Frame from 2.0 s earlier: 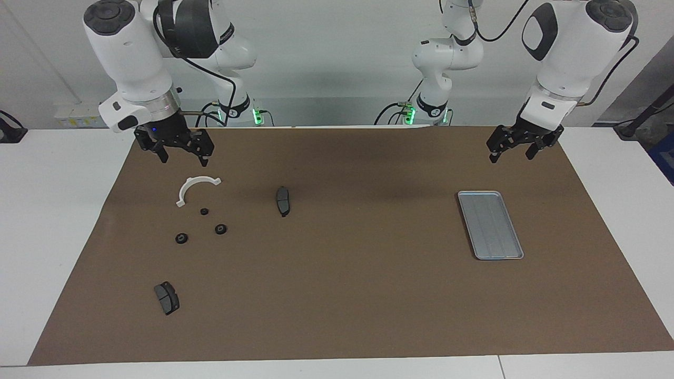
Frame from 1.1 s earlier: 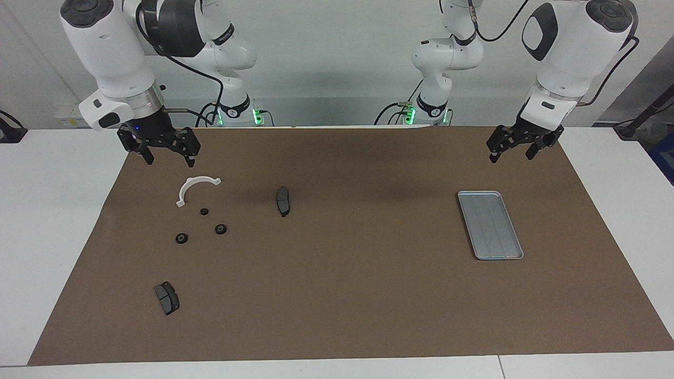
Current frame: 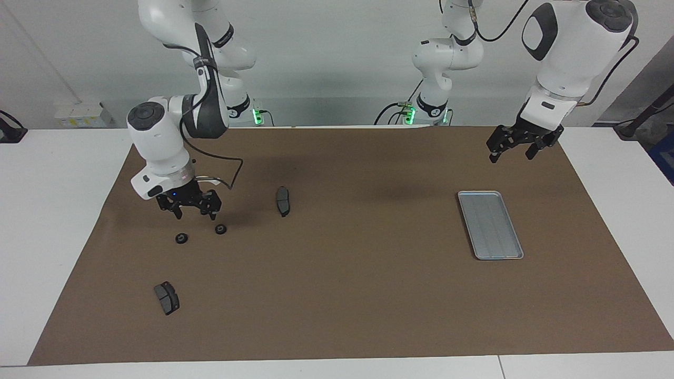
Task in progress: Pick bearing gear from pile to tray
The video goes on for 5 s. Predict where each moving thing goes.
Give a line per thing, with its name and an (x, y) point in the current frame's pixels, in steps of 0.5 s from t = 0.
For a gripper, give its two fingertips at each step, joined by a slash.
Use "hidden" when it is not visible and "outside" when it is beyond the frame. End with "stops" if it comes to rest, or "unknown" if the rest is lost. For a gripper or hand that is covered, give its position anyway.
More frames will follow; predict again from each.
black bearing gear: (181, 239) (181, 239) (181, 239) (181, 239) (181, 239) (193, 239) (265, 231) (308, 221) (341, 219) (353, 221) (353, 221)
robot's left gripper: (496, 159)/(529, 156) (496, 159)/(529, 156) (496, 159)/(529, 156) (496, 159)/(529, 156) (496, 159)/(529, 156) (496, 159)/(529, 156) (496, 159)/(529, 156) (496, 159)/(529, 156) (497, 158)/(530, 155) (478, 162)/(512, 159) (398, 190)/(430, 186)
robot's right gripper: (180, 220)/(211, 222) (167, 233)/(197, 235) (170, 238)/(198, 240) (170, 238)/(194, 240) (178, 240)/(189, 241) (191, 242)/(203, 242) (263, 232)/(275, 232) (312, 220)/(322, 221) (346, 223)/(356, 224) (339, 222)/(363, 225) (282, 224)/(311, 228)

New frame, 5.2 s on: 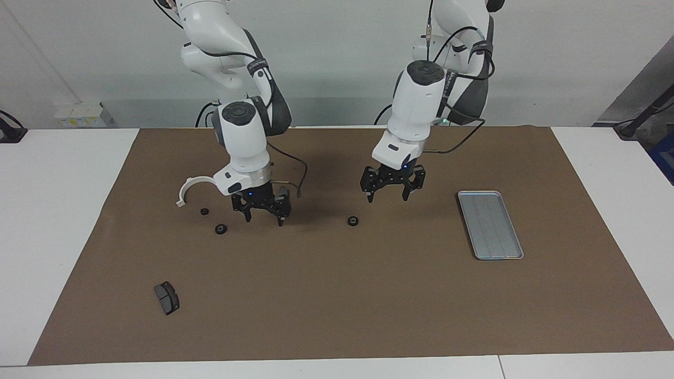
black bearing gear: (353, 221) (353, 221) (353, 221) (353, 221) (353, 221) (397, 232) (459, 233) (483, 225) stops
black bearing gear: (220, 228) (220, 228) (220, 228) (220, 228) (220, 228) (241, 230) (287, 224) (321, 219) (336, 219) (350, 220) (356, 220)
robot's left gripper: (372, 201)/(404, 199) (345, 225)/(376, 224) (344, 229)/(373, 229) (341, 225)/(364, 226) (347, 226)/(357, 227) (386, 241)/(397, 240) (471, 237)/(482, 236) (485, 227)/(495, 227) (478, 226)/(499, 226) (428, 234)/(456, 230) (355, 231)/(382, 231)
robot's right gripper: (251, 221)/(280, 225) (205, 225)/(235, 227) (198, 228)/(228, 227) (209, 230)/(231, 229) (216, 231)/(227, 231) (223, 235)/(235, 234) (287, 225)/(298, 225) (334, 217)/(345, 218) (352, 217)/(363, 218) (336, 221)/(362, 223) (273, 212)/(303, 215)

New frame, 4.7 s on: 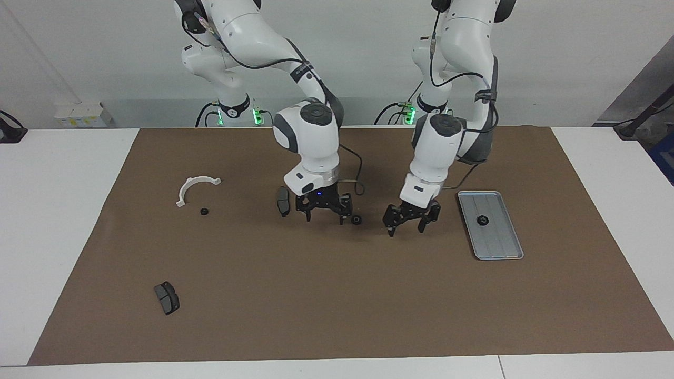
black bearing gear: (356, 220) (356, 220) (356, 220) (358, 220) (359, 219) (411, 232) (498, 238) (503, 231) stops
small black bearing gear: (204, 212) (204, 212) (204, 212) (204, 212) (206, 212) (230, 217) (290, 217) (332, 218) (341, 218) stops
robot's left gripper: (390, 235)/(417, 231) (341, 225)/(367, 227) (349, 224)/(365, 226) (353, 224)/(362, 225) (355, 224)/(364, 225) (407, 239)/(417, 238) (492, 244)/(502, 242) (503, 236)/(513, 235) (499, 238)/(518, 235) (466, 242)/(493, 240) (385, 232)/(414, 233)
robot's right gripper: (309, 220)/(340, 223) (247, 207)/(277, 209) (199, 210)/(228, 209) (191, 211)/(217, 209) (204, 213)/(211, 212) (225, 218)/(232, 217) (284, 218)/(291, 218) (326, 219)/(334, 219) (342, 218)/(349, 218) (311, 222)/(340, 225) (230, 207)/(264, 211)

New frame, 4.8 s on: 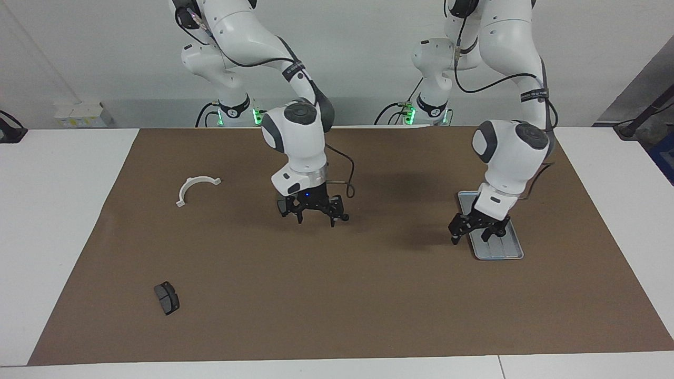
small black bearing gear: (345, 217) (345, 217) (345, 217) (345, 217) (345, 217) (346, 217) (348, 220) (393, 225) (465, 226) (495, 214) (495, 204)
robot's left gripper: (418, 240)/(446, 238) (349, 218)/(377, 222) (335, 214)/(360, 221) (335, 213)/(356, 219) (336, 217)/(354, 222) (339, 220)/(351, 224) (343, 221)/(349, 223) (383, 232)/(391, 233) (476, 232)/(484, 232) (507, 214)/(514, 216) (492, 205)/(503, 207)
robot's right gripper: (268, 216)/(300, 221) (188, 186)/(224, 191) (158, 170)/(196, 174) (163, 164)/(200, 167) (165, 163)/(201, 167) (166, 163)/(203, 165) (156, 154)/(194, 157) stops

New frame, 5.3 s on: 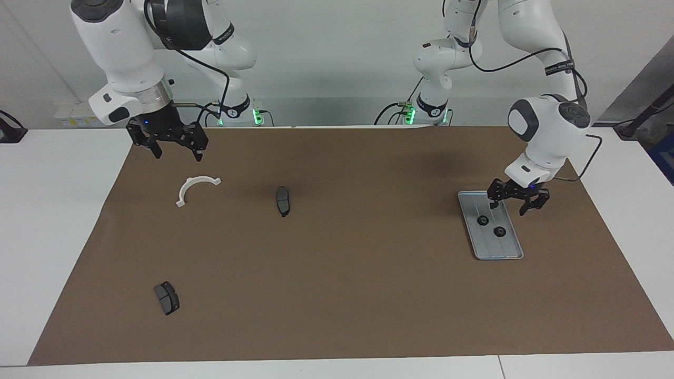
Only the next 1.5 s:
robot's left gripper: (494, 207)/(521, 213) (497, 192)/(530, 194) (510, 151)/(546, 151) (517, 146)/(553, 145)

